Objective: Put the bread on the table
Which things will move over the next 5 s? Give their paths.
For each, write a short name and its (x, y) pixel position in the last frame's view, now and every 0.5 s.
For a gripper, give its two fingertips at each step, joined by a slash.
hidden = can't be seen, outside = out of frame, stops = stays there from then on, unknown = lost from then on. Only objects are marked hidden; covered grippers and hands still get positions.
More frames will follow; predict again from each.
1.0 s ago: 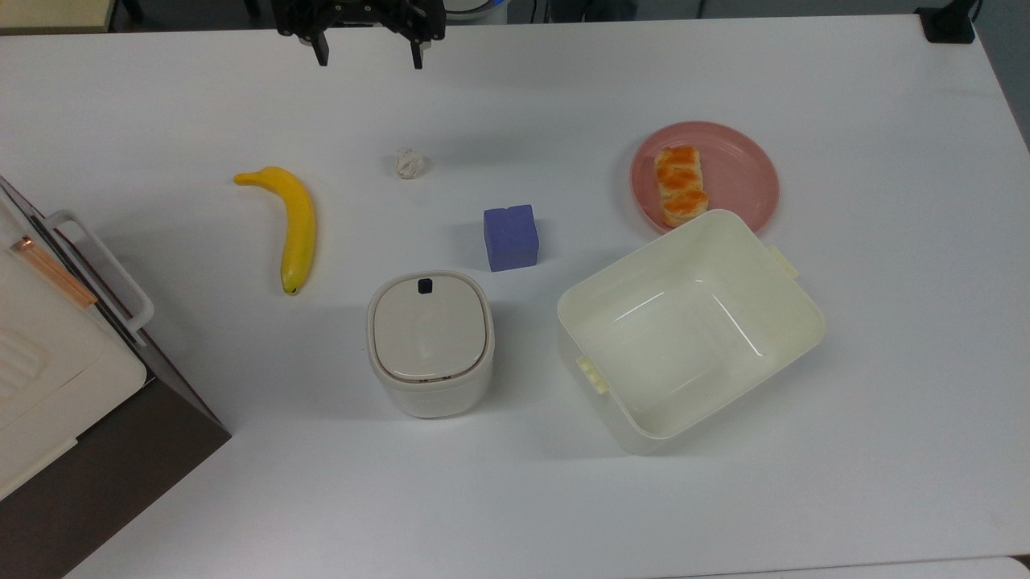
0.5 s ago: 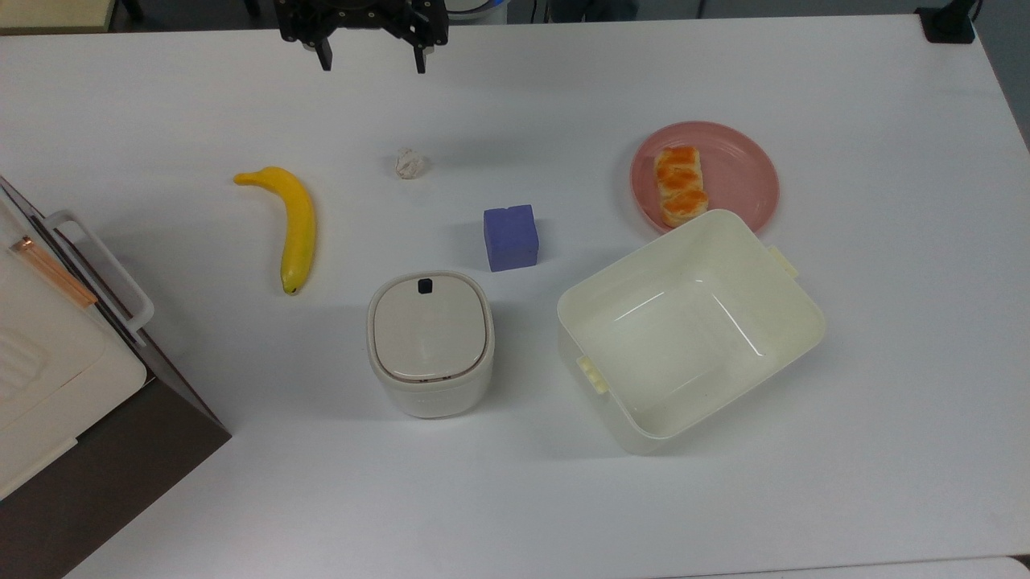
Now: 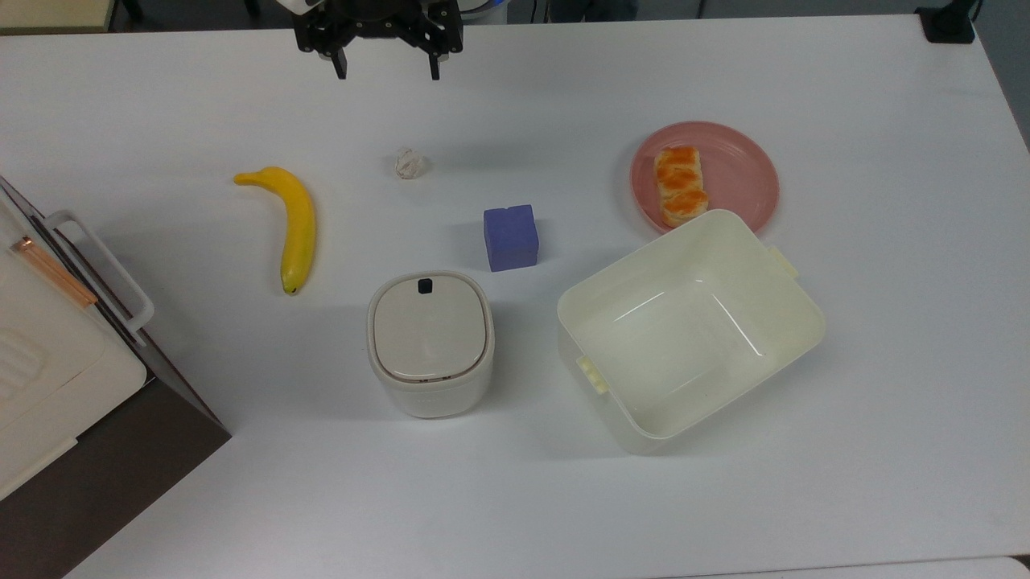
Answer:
toasted bread roll: (681, 185) (681, 185) (681, 185) (681, 185) (681, 185) (681, 185) (681, 185) (682, 186) (694, 190) (600, 144) (497, 157)
gripper: (347, 72)/(432, 74) (386, 90)/(468, 88) (406, 136)/(485, 133) (427, 156)/(504, 152) (432, 172)/(508, 167) (475, 170)/(551, 164) (617, 152)/(685, 146) (666, 181)/(727, 178) (679, 195)/(711, 194) (597, 132)/(606, 132) (469, 158)/(525, 157)

